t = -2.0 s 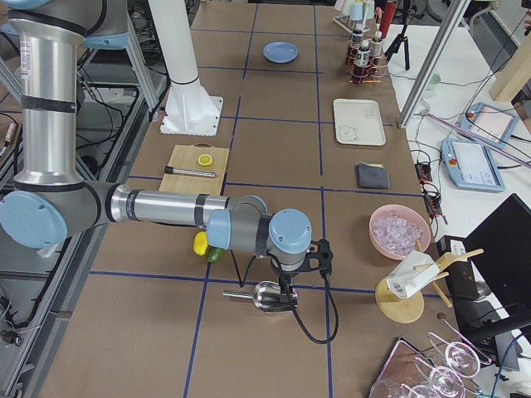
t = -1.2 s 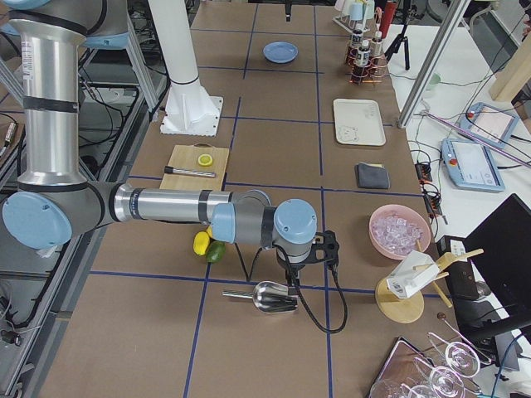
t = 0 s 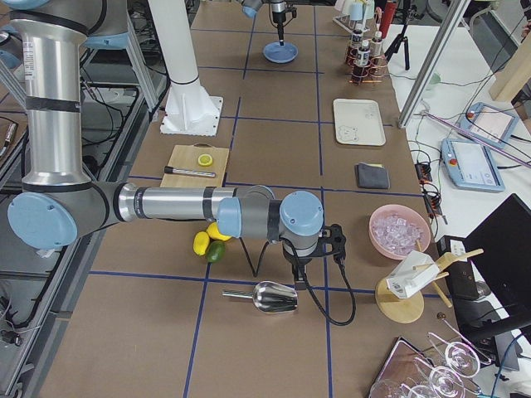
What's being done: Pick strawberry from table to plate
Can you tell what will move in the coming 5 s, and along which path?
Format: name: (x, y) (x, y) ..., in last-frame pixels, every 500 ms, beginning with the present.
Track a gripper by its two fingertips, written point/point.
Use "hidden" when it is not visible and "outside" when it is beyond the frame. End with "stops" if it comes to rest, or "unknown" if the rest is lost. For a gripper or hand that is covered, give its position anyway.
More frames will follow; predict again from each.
blue plate: (280, 52) (282, 51) (284, 51) (286, 50) (302, 54) (303, 73) (289, 99) (281, 114) stops
robot's left gripper: (281, 42)/(281, 46) (281, 44)/(281, 47) (281, 46)/(281, 46) (282, 41)/(282, 41) (301, 42)/(301, 42) (297, 67)/(297, 67) (280, 94)/(281, 94) (271, 103)/(272, 104) (272, 99)/(275, 102) (278, 84)/(284, 91) (294, 56)/(299, 64)
robot's right gripper: (296, 251)/(299, 282) (296, 250)/(299, 281) (297, 250)/(299, 281) (301, 246)/(305, 277) (310, 238)/(313, 269) (309, 241)/(311, 271) (309, 239)/(311, 270) (309, 238)/(310, 268) (308, 232)/(309, 262) (310, 213)/(310, 239) (295, 206)/(294, 228)

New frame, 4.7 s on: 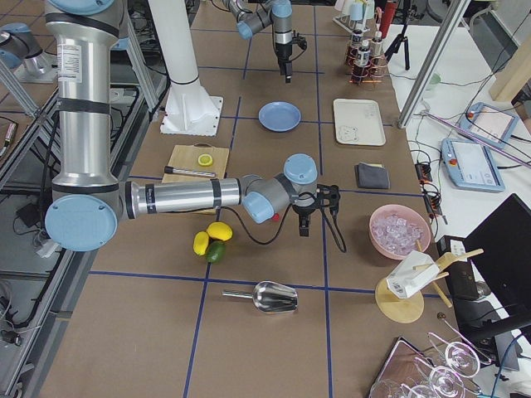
red strawberry: (275, 217) (275, 217) hidden hidden hidden (273, 210) hidden hidden hidden hidden (282, 115)
robot's left gripper: (282, 76)/(287, 83) (298, 49)/(302, 58) (300, 45)/(305, 53) (300, 45)/(305, 54) (300, 45)/(305, 54) (300, 45)/(305, 53) (303, 40)/(307, 49) (309, 28)/(310, 39) (315, 15)/(312, 27) (320, 3)/(316, 15) outside/(316, 9)
robot's right gripper: (306, 209)/(305, 233) (290, 206)/(289, 227) (281, 203)/(280, 223) (278, 206)/(277, 224) (277, 208)/(276, 224) (276, 210)/(276, 217) (281, 181)/(281, 187) (290, 130)/(290, 136) (285, 110)/(284, 115) stops

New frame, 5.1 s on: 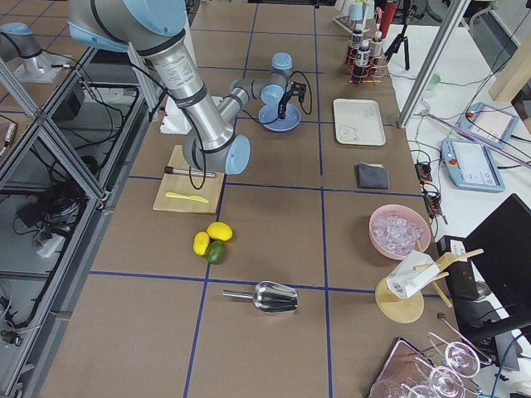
robot's left gripper: outside/(316, 9) outside/(318, 8) outside/(318, 3) outside outside outside outside outside outside stops
robot's right gripper: (283, 112)/(282, 119) (284, 106)/(282, 119) (294, 105)/(292, 119) (307, 124)/(308, 140) (308, 168)/(313, 190) (299, 218)/(302, 246) (289, 252)/(292, 283) (291, 260)/(296, 291) (295, 259)/(299, 291) stops

